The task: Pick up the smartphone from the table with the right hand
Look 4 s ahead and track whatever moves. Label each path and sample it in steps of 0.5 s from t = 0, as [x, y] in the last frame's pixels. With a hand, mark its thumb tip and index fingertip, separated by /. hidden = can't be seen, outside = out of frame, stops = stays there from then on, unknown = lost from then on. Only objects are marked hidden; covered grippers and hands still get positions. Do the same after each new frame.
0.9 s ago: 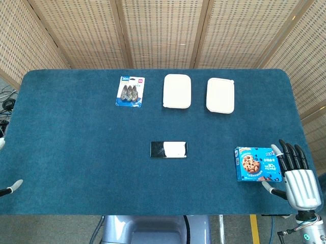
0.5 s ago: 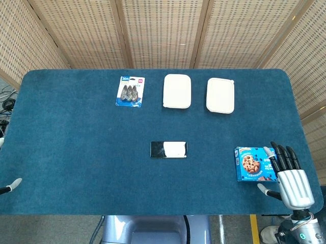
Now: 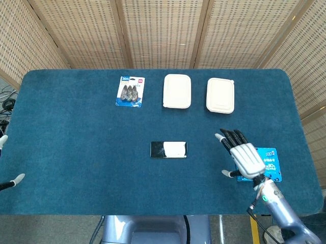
teal smartphone with black screen: [169, 149] [169, 149] [169, 149] [169, 149] [169, 149] [168, 150] [160, 150] [159, 149] [173, 148]
left robot hand: [24, 174]/[7, 136] [22, 170]/[4, 132] [21, 167]/[4, 130] [21, 167]/[4, 130] [20, 166]/[2, 130] [20, 166]/[2, 130] [21, 167]/[4, 130] [24, 168]/[8, 131] [25, 169]/[9, 132]
right robot hand: [223, 171]/[215, 134] [177, 160]/[169, 134] [167, 160]/[161, 137] [162, 161]/[156, 138] [159, 161]/[154, 139] [158, 161]/[152, 141] [152, 161]/[148, 140] [156, 159]/[153, 136] [178, 156]/[173, 130]

